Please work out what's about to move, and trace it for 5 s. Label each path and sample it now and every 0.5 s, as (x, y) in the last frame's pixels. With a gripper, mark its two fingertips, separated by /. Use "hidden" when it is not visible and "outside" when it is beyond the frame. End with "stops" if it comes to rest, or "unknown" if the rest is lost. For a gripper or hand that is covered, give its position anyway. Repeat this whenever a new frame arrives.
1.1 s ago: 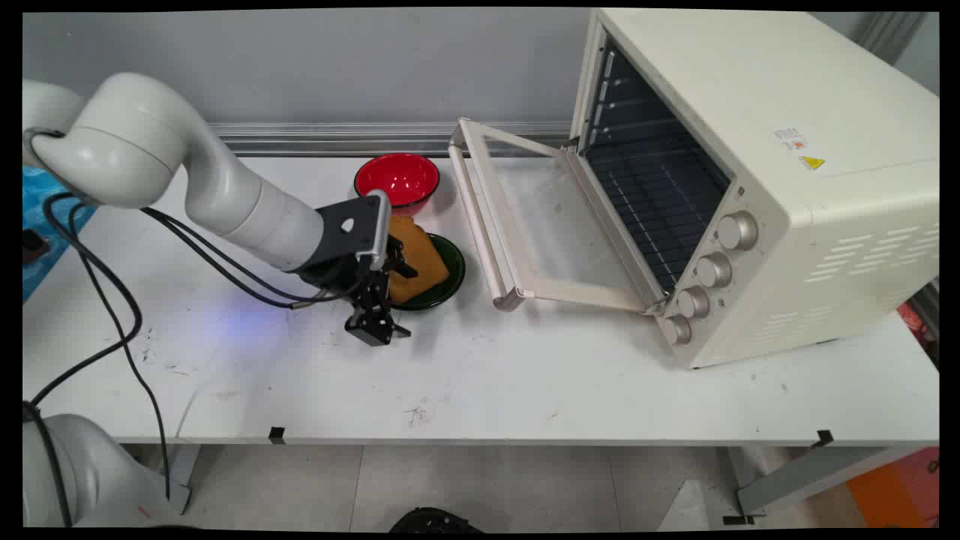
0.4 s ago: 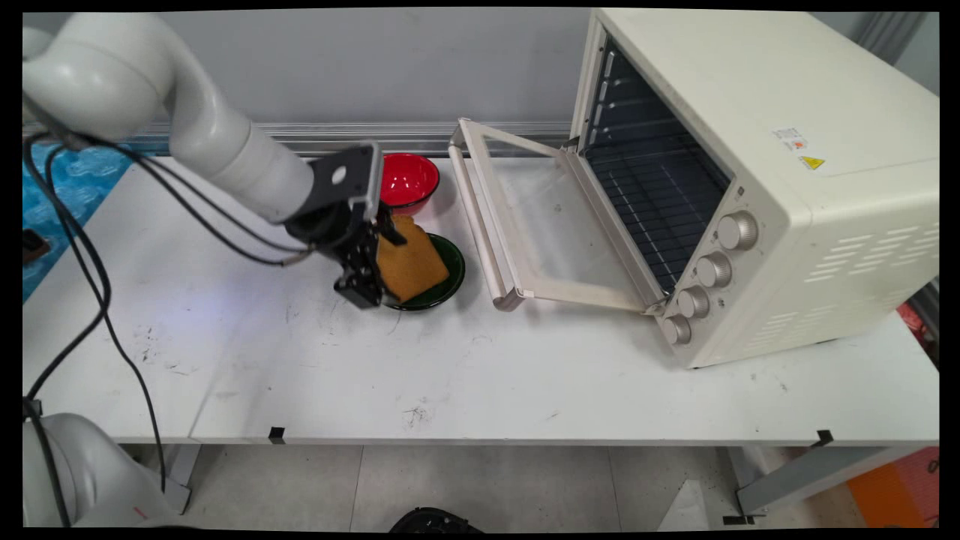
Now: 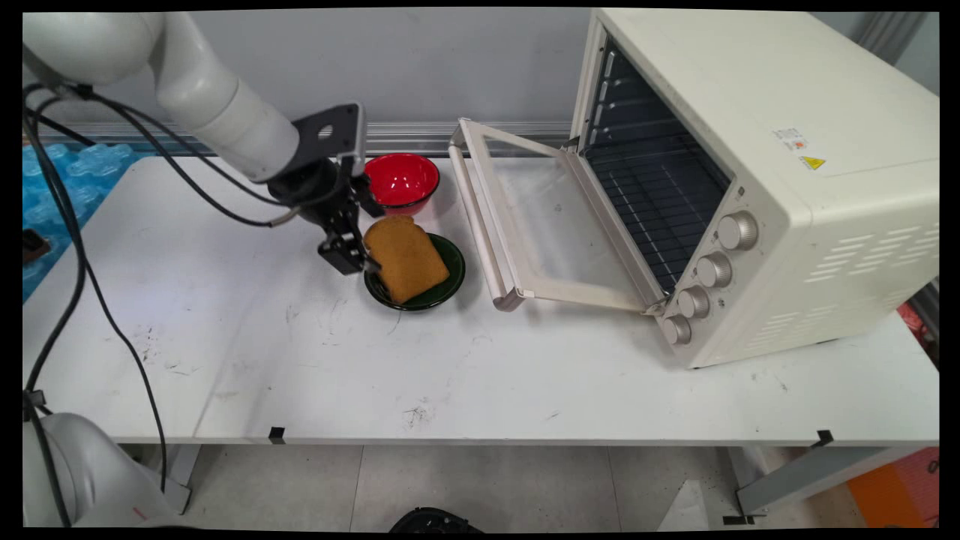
cream-framed glass oven door: (546, 218) (546, 218) (546, 218) (546, 218) (546, 218) (546, 218) (546, 218) (547, 216) (551, 209) (560, 199) (570, 190)
robot gripper: (378, 270)/(381, 213) (361, 253)/(361, 202) (361, 243)/(358, 193) (397, 225)/(389, 180) (426, 219)/(413, 180) (447, 216)/(431, 188) (462, 225)/(445, 205) (474, 229)/(461, 210) (483, 218)/(473, 201) (495, 197)/(485, 180) (508, 178)/(498, 162)

